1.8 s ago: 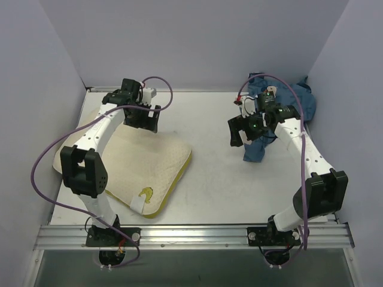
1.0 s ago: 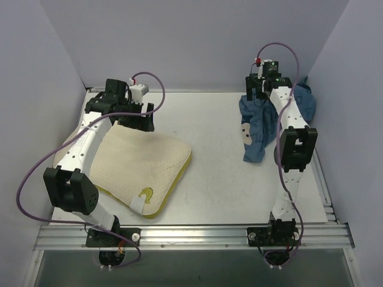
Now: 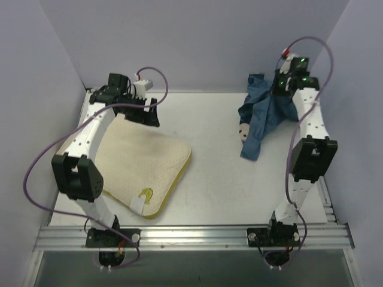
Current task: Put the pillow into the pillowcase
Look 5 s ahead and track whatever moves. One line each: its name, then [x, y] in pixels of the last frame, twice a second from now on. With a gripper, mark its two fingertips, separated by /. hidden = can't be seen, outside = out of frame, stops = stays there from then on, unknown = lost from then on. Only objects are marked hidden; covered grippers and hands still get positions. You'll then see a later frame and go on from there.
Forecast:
blue cartoon-print pillowcase: [268, 112] [271, 135] [268, 147] [267, 154] [270, 154] [273, 154] [272, 153] [272, 152] [276, 134] [279, 107] [271, 80]
robot's left gripper: [144, 120]/[160, 124] [175, 126]/[185, 134] [196, 139]/[203, 148] [186, 142]/[194, 150] [192, 144]/[198, 154] [216, 165]/[215, 179] [227, 188]/[222, 203] [227, 195]/[224, 208] [216, 181]/[216, 181] [193, 64]/[193, 64] [164, 4]/[164, 4]
robot's right gripper: [270, 92]/[272, 92] [300, 150]/[302, 150] [280, 152]/[296, 152] [263, 157]/[273, 155] [305, 160]/[306, 160] [327, 175]/[329, 175] [326, 161]/[328, 162] [314, 158]/[316, 160] [318, 144]/[319, 145] [359, 67]/[360, 68] outside

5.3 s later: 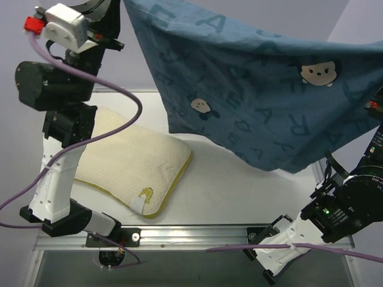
blue cartoon-print pillowcase: [260, 85] [257, 107] [253, 135] [265, 140] [264, 146] [266, 146] [266, 146] [266, 146] [265, 145] [264, 140] [265, 139]
robot's left gripper: outside outside [206, 39]/[206, 39] [201, 66]/[213, 77] [187, 96]/[199, 108] [157, 128]/[171, 134] [134, 134]/[145, 147] [137, 138]/[145, 152] [133, 146]/[143, 159] [130, 143]/[139, 156] [137, 138]/[141, 153]
robot's right gripper: outside outside [337, 84]/[340, 85] [317, 100]/[340, 98] [248, 141]/[259, 135] [233, 140]/[241, 136] [238, 126]/[251, 119] [227, 145]/[238, 137] [229, 142]/[236, 140] [239, 121]/[249, 119] [223, 145]/[235, 136]

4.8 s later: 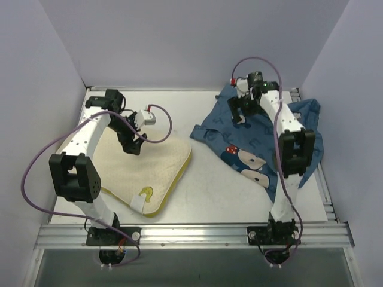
robot's left gripper: [134, 140]/[139, 155] [141, 145]/[142, 161] [147, 157]/[138, 173] [146, 171]/[146, 171] [146, 168]/[146, 168] [145, 166]/[145, 166] [145, 166]/[145, 166] stops
robot's right gripper: [234, 124]/[248, 117] [220, 159]/[229, 153] [207, 147]/[213, 145] [232, 135]/[241, 134] [235, 149]/[243, 144] [236, 151]/[243, 148] [236, 149]/[241, 147] [238, 152]/[242, 150] [238, 142]/[242, 140] [235, 149]/[239, 148] [236, 144]/[240, 143]

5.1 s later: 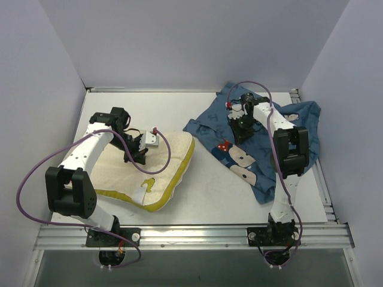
cream pillow with yellow edge: [126, 164] [126, 164] [126, 164] [133, 165] [161, 168] [181, 171] [176, 159] [173, 150] [174, 151] [174, 149] [173, 147]
blue cartoon-print pillowcase: [257, 139] [257, 139] [248, 140] [247, 140] [250, 139] [254, 138] [253, 136] [253, 136] [252, 138] [250, 137] [248, 135]
robot's left gripper: [146, 163]/[146, 163] [146, 163]/[146, 163] [146, 164]/[146, 164] [147, 164]/[147, 164] [182, 169]/[182, 169] [203, 160]/[203, 160] [206, 146]/[206, 146] [196, 139]/[200, 142] [208, 156]/[207, 175] [208, 167]/[208, 167] [210, 149]/[210, 149]
robot's right gripper: [237, 144]/[241, 143] [238, 150]/[242, 149] [224, 149]/[226, 148] [234, 137]/[235, 137] [234, 129]/[235, 129] [236, 133]/[237, 133] [236, 137]/[237, 137] [237, 137]/[238, 137] [235, 135]/[236, 135] [231, 146]/[239, 148] [241, 155]/[249, 157]

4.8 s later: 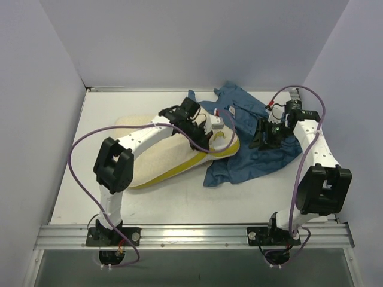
cream pillow with yellow edge: [174, 147] [172, 148] [170, 148] [170, 148] [172, 147] [175, 150] [178, 154] [177, 155] [174, 159] [173, 171] [177, 176]
blue cartoon-print pillowcase: [248, 135] [248, 135] [248, 134] [248, 134] [247, 129] [249, 134] [251, 139] [256, 145] [253, 149] [252, 169] [259, 181]
robot's left gripper: [209, 153]/[209, 153] [209, 151]/[209, 151] [207, 149]/[207, 149] [205, 147]/[205, 147] [213, 152]/[213, 152] [213, 166]/[213, 166] [224, 154]/[224, 154] [190, 132]/[198, 144] [165, 115]/[175, 124] [172, 143]/[176, 151] [185, 152]/[185, 152]
robot's right gripper: [249, 148]/[258, 150] [229, 156]/[241, 158] [228, 150]/[236, 153] [230, 149]/[231, 150] [232, 153]/[233, 153] [228, 160]/[229, 160] [222, 155]/[223, 155] [223, 143]/[233, 143] [205, 156]/[215, 154] [208, 164]/[218, 163] [219, 113]/[236, 115]

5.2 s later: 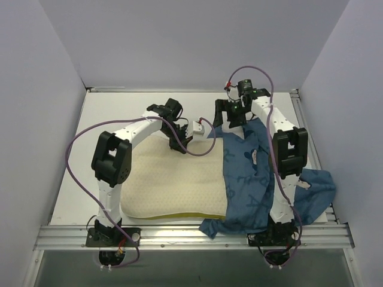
cream pillow with yellow edge: [180, 178] [183, 177] [189, 173] [177, 157] [204, 186] [217, 197] [207, 181] [201, 160] [196, 145] [196, 143] [194, 141]
blue cartoon-print pillowcase: [262, 184] [264, 184] [263, 174] [234, 131] [238, 127] [237, 126] [224, 120] [224, 113] [234, 109] [231, 108] [231, 108]
robot's left gripper: [186, 153]/[186, 153] [191, 152]/[191, 152] [206, 148]/[206, 148] [157, 121]/[162, 123] [176, 143]/[185, 160] [158, 142]/[170, 153] [162, 158]/[174, 169] [165, 156]/[165, 156] [182, 129]/[192, 144] [217, 150]/[225, 166] [214, 151]/[214, 151]
robot's right gripper: [214, 127]/[230, 127] [213, 132]/[215, 133] [197, 125]/[198, 125] [190, 96]/[204, 99] [227, 151]/[241, 154] [230, 163]/[241, 167] [208, 135]/[218, 139] [235, 132]/[244, 138] [248, 145]/[260, 155] [258, 139]/[269, 151] [250, 143]/[262, 153]

